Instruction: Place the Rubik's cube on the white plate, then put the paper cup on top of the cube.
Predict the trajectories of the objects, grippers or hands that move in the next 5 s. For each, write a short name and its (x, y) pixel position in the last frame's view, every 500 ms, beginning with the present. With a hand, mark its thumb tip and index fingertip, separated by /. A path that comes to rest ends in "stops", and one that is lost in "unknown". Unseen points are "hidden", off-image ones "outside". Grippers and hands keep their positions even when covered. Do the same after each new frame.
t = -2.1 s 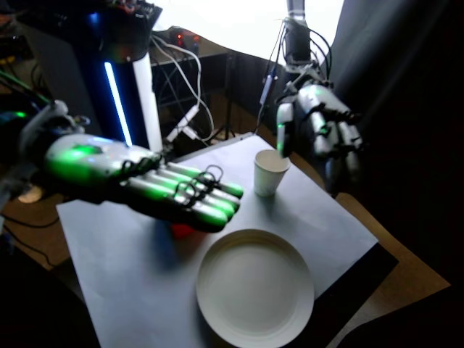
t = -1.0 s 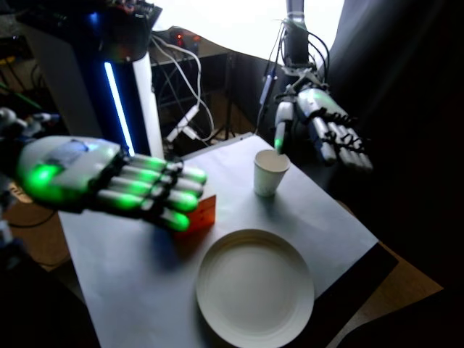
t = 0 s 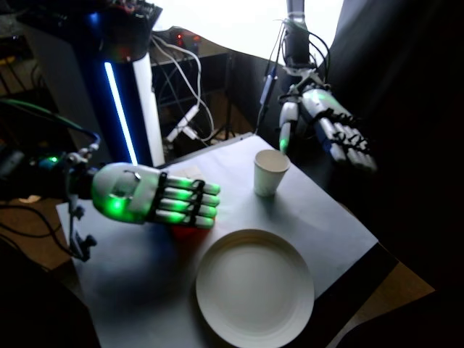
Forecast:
Rubik's cube: (186, 202) (188, 198) (184, 192) (191, 202) (237, 243) (255, 272) (260, 281) stops
left robot hand: (174, 184)/(219, 189) (174, 180)/(220, 186) (170, 173)/(212, 181) (173, 178)/(216, 178) (220, 214)/(275, 222) (233, 233)/(301, 261) (241, 217)/(306, 244) (199, 204)/(252, 215) (177, 207)/(212, 212) (163, 211)/(184, 214) (162, 207)/(186, 210)
right robot hand: (283, 153)/(341, 162) (283, 154)/(342, 163) (286, 155)/(344, 165) (286, 156)/(344, 165) (285, 156)/(344, 168) (284, 155)/(344, 169) (284, 154)/(344, 167) (281, 152)/(339, 163) (263, 143)/(316, 155) (246, 138)/(293, 151) (250, 153)/(293, 169)

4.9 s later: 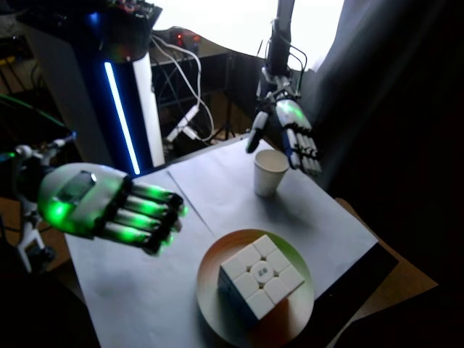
white paper cup: (270, 173) (270, 173) (277, 171) (288, 167) (299, 164) (299, 179) (284, 215) (281, 233) (280, 242) (274, 248) (268, 246)
right robot hand: (249, 152)/(295, 167) (252, 160)/(287, 178) (259, 162)/(288, 176) (268, 159)/(296, 167) (278, 157)/(304, 157) (276, 169)/(305, 171) (262, 197)/(296, 220) (258, 214)/(289, 238) (257, 222)/(286, 254) (252, 227)/(281, 272) (246, 226)/(298, 290)

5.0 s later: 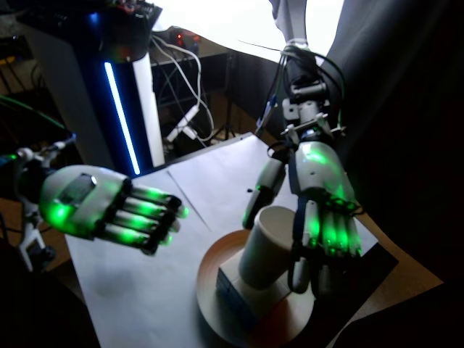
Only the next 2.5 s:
white paper cup: (268, 246) (256, 261) stops
left robot hand: (162, 209)/(187, 212) (162, 210)/(185, 214) (146, 193)/(184, 202) (135, 170)/(167, 178) (111, 156)/(124, 134) (98, 149)/(88, 98)
right robot hand: (246, 226)/(298, 290) (244, 223)/(304, 289) (252, 172)/(323, 200) (267, 133)/(346, 131) (283, 110)/(364, 87) (290, 98)/(373, 65)

